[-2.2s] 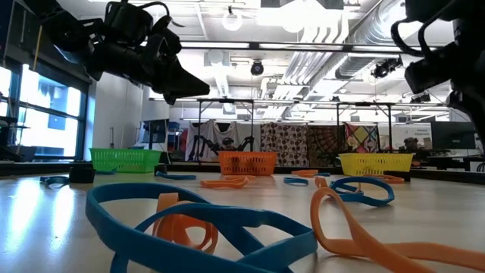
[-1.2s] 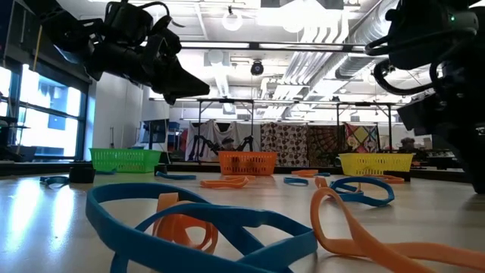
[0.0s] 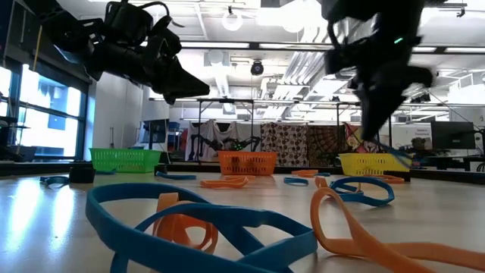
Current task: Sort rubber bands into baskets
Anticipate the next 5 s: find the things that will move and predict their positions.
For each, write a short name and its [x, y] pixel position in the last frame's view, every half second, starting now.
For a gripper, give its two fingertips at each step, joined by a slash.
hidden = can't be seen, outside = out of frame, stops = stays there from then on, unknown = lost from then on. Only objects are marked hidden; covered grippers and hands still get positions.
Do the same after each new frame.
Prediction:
blue rubber band: [394, 154] [338, 148] [343, 141] [351, 155] [358, 162] hidden hidden hidden hidden hidden hidden
robot's left gripper: [209, 92]/[209, 90] [209, 92]/[209, 89] [209, 92]/[209, 89] [209, 92]/[209, 90] [209, 92]/[209, 90] [209, 92]/[208, 90] [201, 105]/[201, 105] [202, 109]/[202, 109] [219, 126]/[219, 125] [236, 151]/[239, 150] [235, 158]/[238, 160]
robot's right gripper: [365, 141]/[365, 141] [329, 133]/[329, 133] [343, 128]/[343, 128] [351, 150]/[351, 150] [357, 159]/[360, 157] [338, 130]/[342, 129] [297, 105]/[297, 105] [285, 116]/[285, 116] [285, 112]/[285, 112] stops

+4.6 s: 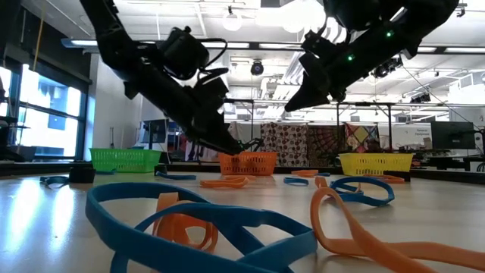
orange rubber band: [239, 178] [239, 178] [239, 178] [239, 178] [237, 173] [209, 144] [183, 143] [160, 149] [136, 156] hidden hidden
robot's left gripper: [235, 153]/[239, 153] [234, 161]/[236, 163] [236, 173]/[238, 175] [234, 177]/[234, 179] [233, 172]/[233, 172] [215, 124]/[215, 124] [152, 122]/[152, 122] [132, 145]/[132, 145] [131, 150]/[133, 152] [146, 121]/[150, 123] [165, 96]/[164, 96]

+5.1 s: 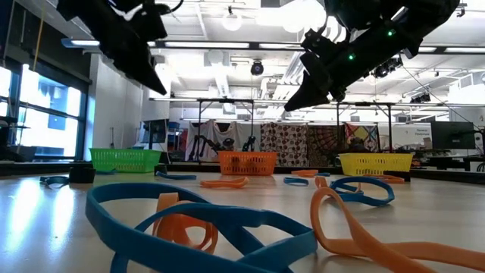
blue rubber band: [186, 229] [186, 229] [186, 229] [186, 229] [186, 229] [186, 229] [186, 229] [186, 229] [185, 230] [183, 236] [202, 110]
blue rubber band: [215, 240] [215, 240] [215, 240] [215, 240] [215, 240] [215, 240] [215, 240] [215, 240] [216, 239] [221, 237] [232, 211]
curled orange rubber band: [184, 227] [184, 227] [184, 227] [184, 227] [184, 227] [184, 227] [184, 227] [184, 227] [185, 228] [188, 236] [195, 198]
robot's left gripper: [165, 93]/[163, 92] [159, 67]/[153, 63] [150, 79]/[142, 74] [147, 39]/[144, 37] outside [129, 120]/[81, 93] [135, 149]/[64, 138] [157, 159]/[77, 154] [154, 176]/[88, 177] [142, 228]/[79, 242] [197, 45]/[197, 45]
robot's right gripper: [285, 109]/[285, 109] [285, 109]/[285, 109] [283, 106]/[283, 106] [281, 35]/[281, 35] [327, 20]/[326, 21] [342, 36]/[342, 36] [342, 36]/[342, 36] [341, 35]/[341, 35] [339, 35]/[339, 35] [341, 38]/[341, 38] [336, 60]/[336, 60]

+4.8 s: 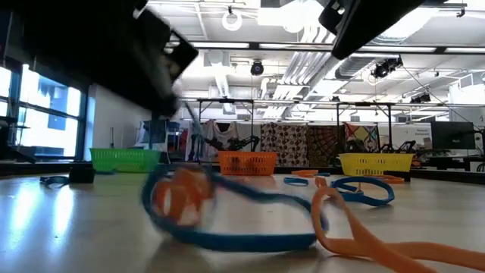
blue rubber band: [176, 138] [256, 54] [260, 63] [273, 74] [289, 84] [325, 117] [363, 148] [377, 158] hidden hidden hidden
curled orange rubber band: [183, 196] [220, 201] stops
robot's left gripper: [169, 106]/[168, 106] [235, 28]/[235, 28] [256, 43]/[256, 43] [260, 53]/[260, 49] [273, 62]/[272, 49] [263, 67]/[262, 55] [262, 66]/[261, 55] [261, 71]/[260, 60] [263, 65]/[261, 54] [260, 62]/[260, 57] [248, 83]/[248, 83]
robot's right gripper: [343, 55]/[342, 55] [296, 47]/[293, 52] [269, 49]/[272, 59] [265, 71]/[266, 72] [285, 89]/[285, 89] [319, 120]/[319, 120] [364, 155]/[364, 155] [375, 159]/[375, 159] [373, 160]/[379, 159] [356, 138]/[357, 138] [394, 136]/[395, 137]

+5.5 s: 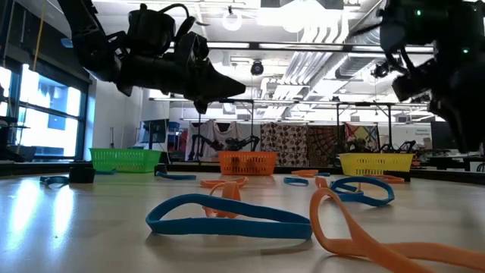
small black block: hidden hidden hidden hidden [296, 71] [289, 50] [282, 29] [252, 38] [189, 77] [151, 116] [163, 124]
robot's left gripper: [245, 89]/[245, 89] [245, 91]/[245, 91] [245, 91]/[245, 91] [245, 90]/[245, 88] [256, 73]/[257, 70] [273, 36]/[274, 31] [278, 22]/[278, 21] [261, 41]/[261, 41] [183, 82]/[183, 82] [144, 114]/[144, 114] [143, 131]/[143, 131]
robot's right gripper: [478, 152]/[470, 153] outside outside [337, 115]/[337, 115] [285, 46]/[285, 46] [279, 12]/[279, 12] [279, 1]/[279, 1] [281, 0]/[281, 12] [287, 39]/[287, 41] [288, 50]/[288, 50] [289, 54]/[289, 54]

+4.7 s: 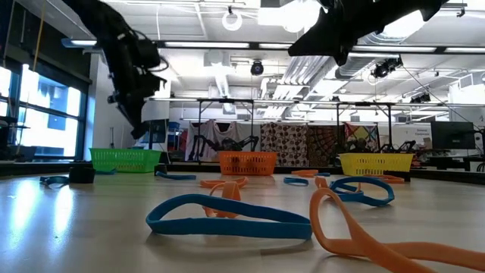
small black block: [140, 130] [178, 120] [210, 115] [221, 135] [231, 154] hidden hidden hidden hidden hidden hidden
robot's left gripper: [138, 129]/[138, 129] [162, 121]/[162, 121] [213, 114]/[213, 114] [227, 132]/[227, 132] [228, 147]/[228, 147] [228, 147]/[229, 147] [236, 122]/[237, 122] [226, 85]/[226, 85] [209, 85]/[209, 85] [207, 90]/[207, 90] [207, 89]/[207, 89]
robot's right gripper: [289, 53]/[289, 53] [289, 54]/[289, 54] [291, 61]/[291, 61] [292, 62]/[292, 62] [292, 64]/[292, 64] [295, 71]/[295, 71] [296, 74]/[296, 74] [289, 97]/[289, 97] [289, 137]/[298, 140] [294, 182]/[306, 180] [300, 183]/[300, 182]

